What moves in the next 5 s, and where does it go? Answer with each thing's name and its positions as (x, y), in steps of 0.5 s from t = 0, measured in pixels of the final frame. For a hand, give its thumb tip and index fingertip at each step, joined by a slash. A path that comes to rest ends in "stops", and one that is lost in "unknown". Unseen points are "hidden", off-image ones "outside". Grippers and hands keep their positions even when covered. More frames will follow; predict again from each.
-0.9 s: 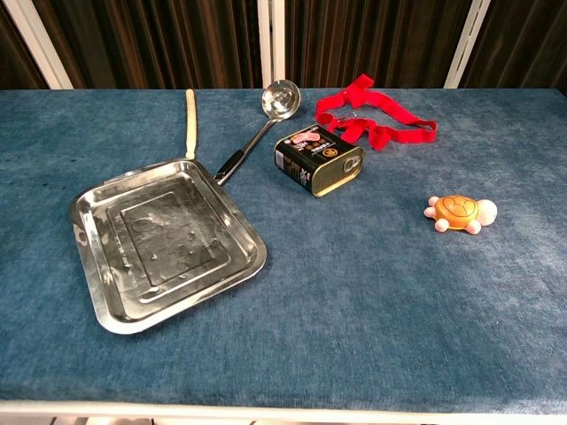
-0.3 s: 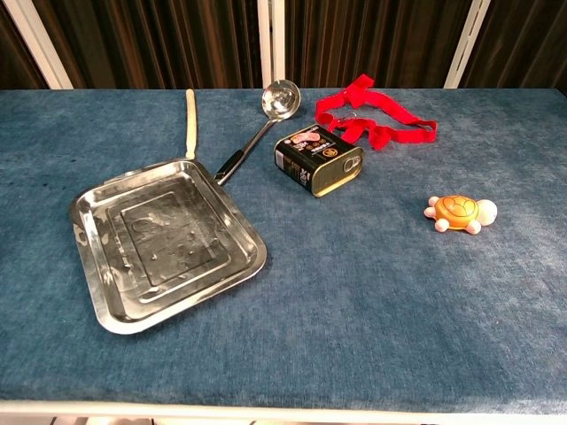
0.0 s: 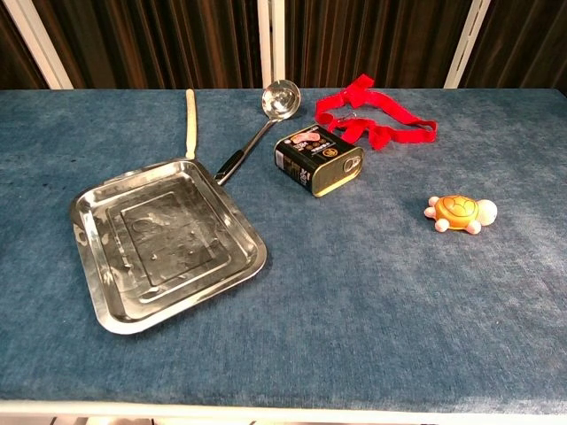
orange and pink toy turtle: (460, 213) (460, 213) (456, 210) (455, 200) (465, 199) (471, 210) (476, 212) (482, 212) (484, 212) (483, 208) (481, 207)
robot hand: outside (478, 213)/(432, 149) (457, 215)/(419, 181) (451, 198)/(427, 189) (460, 197)/(438, 195) (478, 214)/(444, 182) (483, 213)/(463, 192) (489, 211)/(473, 194) (498, 215)/(467, 173) (495, 209)/(478, 183) (510, 207)/(480, 149)

